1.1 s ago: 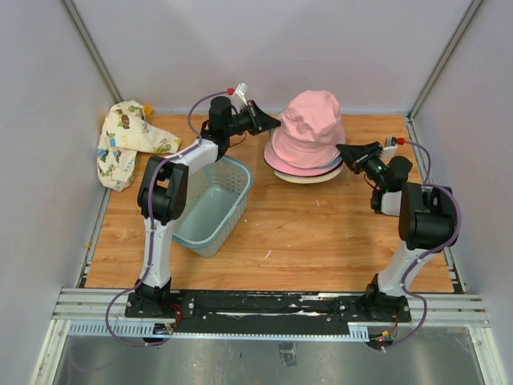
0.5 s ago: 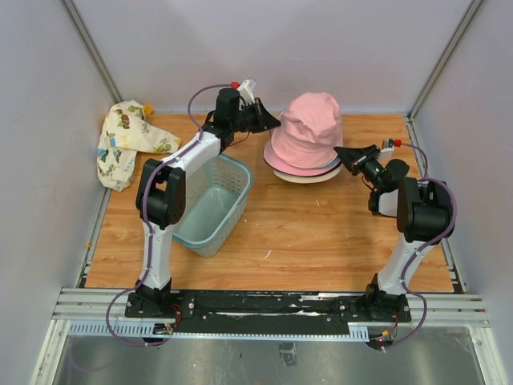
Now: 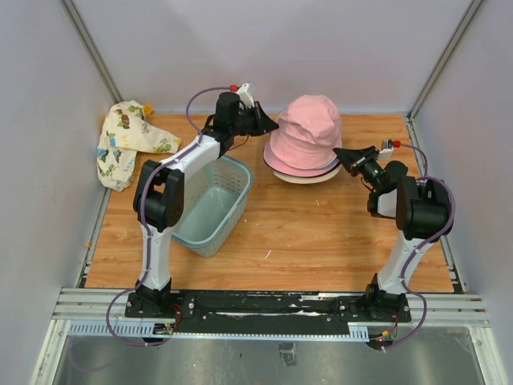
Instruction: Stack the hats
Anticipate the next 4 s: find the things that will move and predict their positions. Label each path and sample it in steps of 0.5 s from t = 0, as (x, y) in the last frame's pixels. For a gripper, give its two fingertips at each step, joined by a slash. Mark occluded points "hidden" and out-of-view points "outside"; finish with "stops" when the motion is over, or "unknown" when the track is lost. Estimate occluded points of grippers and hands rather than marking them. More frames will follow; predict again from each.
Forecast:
robot's left gripper: (276, 128)/(276, 128) (270, 131)/(275, 130) (247, 130)/(259, 127) (210, 151)/(233, 147) (197, 163)/(222, 157) (196, 167)/(221, 161) (194, 170)/(219, 164) stops
robot's right gripper: (335, 150)/(335, 151) (335, 150)/(335, 155) (341, 149)/(352, 162) (367, 175)/(391, 190) (372, 180)/(398, 195) (373, 181)/(398, 196) (370, 185)/(395, 200) stops

